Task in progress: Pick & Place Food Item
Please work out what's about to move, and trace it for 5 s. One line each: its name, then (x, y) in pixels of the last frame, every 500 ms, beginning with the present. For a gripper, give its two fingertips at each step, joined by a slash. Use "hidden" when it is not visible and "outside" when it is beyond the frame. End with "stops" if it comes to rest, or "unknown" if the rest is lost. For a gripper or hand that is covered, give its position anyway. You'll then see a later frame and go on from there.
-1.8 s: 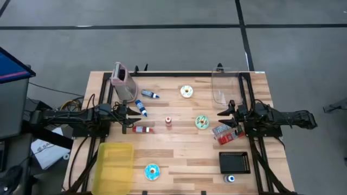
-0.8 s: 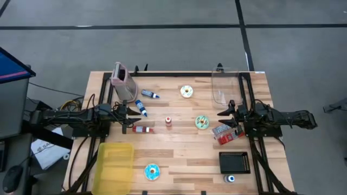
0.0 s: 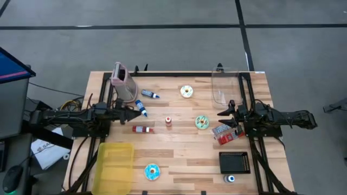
robot's left gripper: (141, 113)/(141, 114) (141, 109)/(141, 109) (141, 111)/(140, 112) (135, 107)/(133, 108) (132, 107)/(129, 110) (137, 112)/(134, 115) (137, 112)/(134, 115) (138, 112)/(133, 115) (138, 108)/(134, 112) stops
robot's right gripper: (218, 120)/(217, 115) (218, 120)/(217, 114) (225, 108)/(222, 106) (231, 105)/(227, 104) (219, 103)/(217, 100) (186, 111)/(188, 106) (186, 94)/(189, 90) (188, 91)/(193, 86) (187, 90)/(192, 84) (187, 88)/(192, 83) (188, 91)/(193, 86)

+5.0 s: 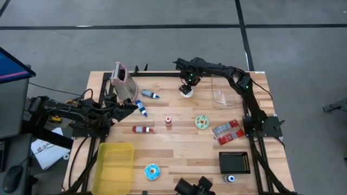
white sprinkled donut: (187, 92) (187, 92) (187, 92) (187, 92) (187, 92) (187, 92) (185, 99) (184, 112) hidden (227, 151) (235, 156)
robot's left gripper: (138, 107)/(134, 110) (138, 106)/(134, 110) (138, 106)/(134, 110) (138, 106)/(134, 109) (137, 105)/(132, 109) (137, 105)/(133, 109) (137, 105)/(133, 109) (136, 109)/(132, 112) (136, 110)/(131, 113) (135, 110)/(131, 113) (135, 115)/(129, 118)
robot's right gripper: (188, 91)/(193, 86) (186, 91)/(191, 86) (186, 90)/(190, 86) (186, 91)/(190, 87) (187, 92)/(191, 88) (188, 91)/(190, 89) (183, 94)/(185, 92) (191, 116)/(194, 114) (207, 137)/(212, 136) (233, 150)/(237, 150) (241, 158)/(245, 157)

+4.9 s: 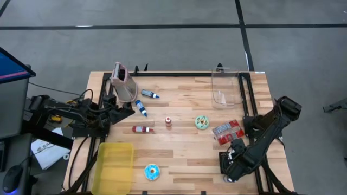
white sprinkled donut: (234, 155) (240, 159) (241, 160) (241, 161) hidden hidden (242, 163) stops
robot's right gripper: (239, 158)/(243, 157) (245, 160)/(249, 159) (244, 161)/(249, 159) (244, 162)/(251, 160) (243, 159)/(251, 157) (203, 149)/(209, 146) (193, 126)/(198, 122) (197, 128)/(201, 123) (197, 127)/(202, 122) (197, 128)/(202, 123) (197, 127)/(200, 124)

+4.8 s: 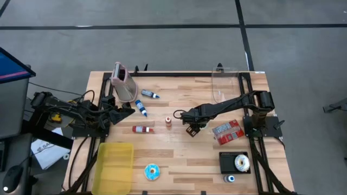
green frosted donut: (202, 122) hidden hidden hidden hidden hidden hidden hidden (239, 162) stops
robot's left gripper: (135, 111)/(130, 114) (135, 111)/(130, 114) (135, 111)/(130, 114) (135, 112)/(130, 115) (135, 112)/(130, 116) (134, 112)/(129, 116) (134, 112)/(129, 116) (134, 112)/(129, 116) (135, 112)/(130, 116) (149, 123)/(147, 127) (136, 145)/(135, 151)
robot's right gripper: (196, 128)/(200, 123) (199, 133)/(201, 129) (220, 152)/(218, 148) (243, 165)/(239, 161) (247, 167)/(243, 163) (244, 169)/(240, 165) (244, 171)/(240, 166) (245, 170)/(241, 163) (233, 163)/(231, 156) (191, 138)/(194, 134) (177, 159)/(180, 155)

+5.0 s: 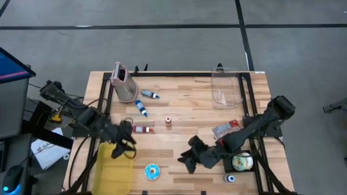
blue frosted donut: (152, 172) (152, 172) (152, 172) (152, 172) (152, 172) (152, 172) (152, 172) (152, 172) (151, 173) (166, 167) hidden
robot's left gripper: (136, 145)/(135, 151) (120, 160)/(117, 166) (111, 163)/(107, 170) (111, 164)/(107, 171) (112, 166)/(108, 172) (113, 165)/(108, 172) (113, 166)/(108, 172) (113, 166)/(108, 173) (114, 166)/(109, 173) (116, 164)/(111, 171) (118, 162)/(114, 169)
robot's right gripper: (177, 159)/(180, 155) (157, 160)/(162, 156) (156, 169)/(161, 166) (155, 171)/(160, 168) (154, 171)/(159, 167) (154, 169)/(159, 166) (154, 170)/(160, 167) (154, 170)/(159, 168) (153, 171)/(157, 168) (170, 164)/(174, 161) (194, 162)/(198, 160)

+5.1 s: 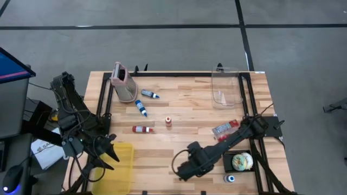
robot's left gripper: (118, 162)/(114, 169) (119, 161)/(115, 169) (121, 160)/(116, 167) (122, 160)/(117, 167) (122, 159)/(118, 167) (123, 159)/(119, 166) (124, 157)/(120, 165) (127, 154)/(124, 161) stops
robot's right gripper: (199, 162)/(202, 160) (220, 158)/(224, 157) (234, 158)/(238, 157) (234, 157)/(237, 156) (234, 159)/(237, 158) (235, 160)/(239, 159) (233, 161)/(241, 159) (223, 151)/(231, 148) (189, 142)/(195, 139) (210, 141)/(215, 138) (212, 139)/(219, 136)

